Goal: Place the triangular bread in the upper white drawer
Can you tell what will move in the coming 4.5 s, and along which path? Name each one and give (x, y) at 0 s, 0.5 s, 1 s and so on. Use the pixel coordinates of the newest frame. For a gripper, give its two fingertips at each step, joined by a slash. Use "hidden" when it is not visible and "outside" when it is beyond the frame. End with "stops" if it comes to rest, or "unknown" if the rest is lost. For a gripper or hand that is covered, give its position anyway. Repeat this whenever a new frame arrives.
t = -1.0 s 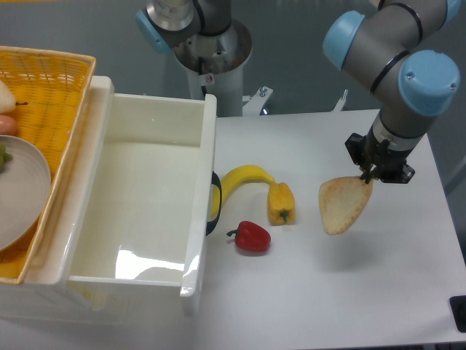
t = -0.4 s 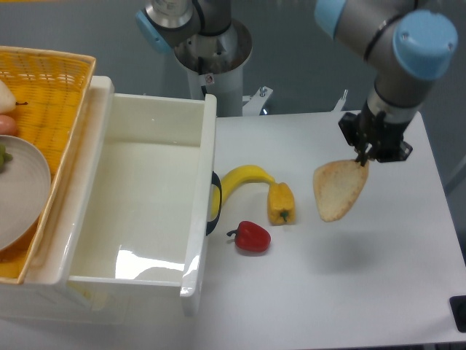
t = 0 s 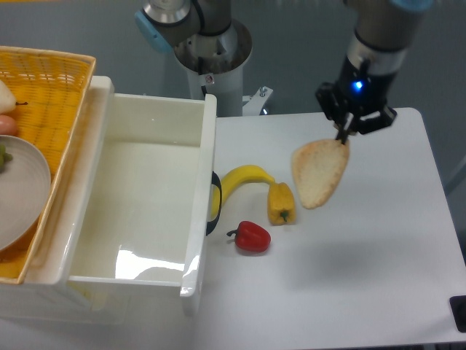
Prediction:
triangular bread: (319, 171) (261, 149) (187, 166) (150, 190) (145, 209) (154, 210) (154, 212) stops
gripper: (342, 137)/(342, 137) (284, 113)/(284, 113) (212, 131)/(212, 131) (169, 161)/(169, 161) (171, 187)/(153, 174) (182, 196)/(145, 169) (233, 185)/(190, 162) (333, 169)/(283, 157) (373, 174)/(327, 162) (384, 211)/(345, 192)

